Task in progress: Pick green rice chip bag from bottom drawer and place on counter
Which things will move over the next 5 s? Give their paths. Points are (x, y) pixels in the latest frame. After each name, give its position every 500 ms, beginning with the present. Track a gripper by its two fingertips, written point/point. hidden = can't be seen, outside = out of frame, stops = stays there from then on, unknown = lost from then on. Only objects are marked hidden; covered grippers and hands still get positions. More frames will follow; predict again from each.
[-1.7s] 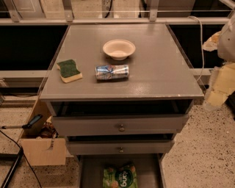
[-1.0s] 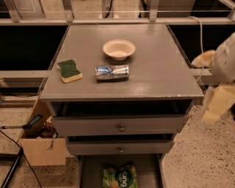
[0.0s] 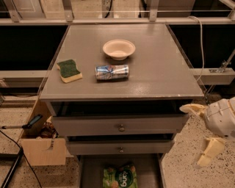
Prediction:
robot gripper: (180, 109)/(196, 167) (171, 124)/(183, 178) (162, 138)/(170, 187) (155, 159)/(159, 187) (148, 163)/(142, 187) (146, 160)/(139, 187) (146, 156)/(135, 187) (147, 154)/(135, 187) (151, 156)/(140, 187) (149, 155)/(139, 187) (145, 161)/(136, 187)

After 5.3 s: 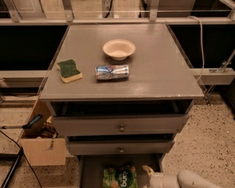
robot gripper: (142, 167)/(134, 187) (135, 167)/(130, 187) (133, 167)/(128, 187) (133, 166)/(128, 187) (135, 163)/(128, 187) (135, 161)/(128, 187) (134, 160)/(127, 187) (133, 162)/(127, 187) (133, 163)/(126, 187) (131, 164)/(124, 187) (127, 166)/(121, 187)

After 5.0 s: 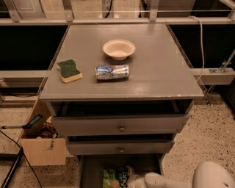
green rice chip bag: (119, 179) (119, 180) (118, 180) (118, 180) (118, 180) (120, 181) (124, 182) (130, 180) (141, 174) (148, 171) (147, 170)
robot gripper: (127, 166)/(121, 187) (125, 168)/(121, 187) (124, 169)/(121, 187) (124, 169)/(121, 187) (124, 169)/(121, 187) (126, 170)/(122, 187) (129, 171)/(126, 187) (134, 169)/(133, 187) (145, 162)/(145, 180) (153, 158)/(154, 178) (151, 157)/(152, 177)

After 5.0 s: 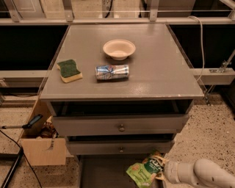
green rice chip bag: (147, 170) (145, 159) (155, 153) (167, 153) (177, 160) (175, 153) (169, 132) (172, 125) (176, 117) (174, 99) (173, 92)
robot gripper: (151, 157)/(152, 177) (150, 145)/(153, 166) (159, 137)/(164, 159) (170, 134)/(178, 159) (178, 139)/(190, 170) (175, 132)/(188, 162) (167, 112)/(182, 138) (169, 105)/(185, 130) (171, 98)/(189, 122) (167, 82)/(187, 102) (165, 76)/(185, 94)

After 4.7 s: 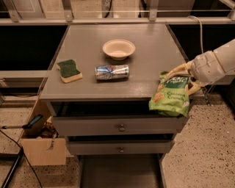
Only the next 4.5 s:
green rice chip bag: (173, 94) (173, 91) (174, 81) (174, 68) (175, 55) (171, 59) (167, 62) (163, 64) stops
robot gripper: (165, 78)/(184, 96) (166, 75)/(185, 93) (167, 65)/(185, 83) (168, 52)/(185, 71) (169, 39)/(185, 58) (165, 43)/(180, 61) (161, 47)/(176, 64) (159, 50)/(172, 66) stops

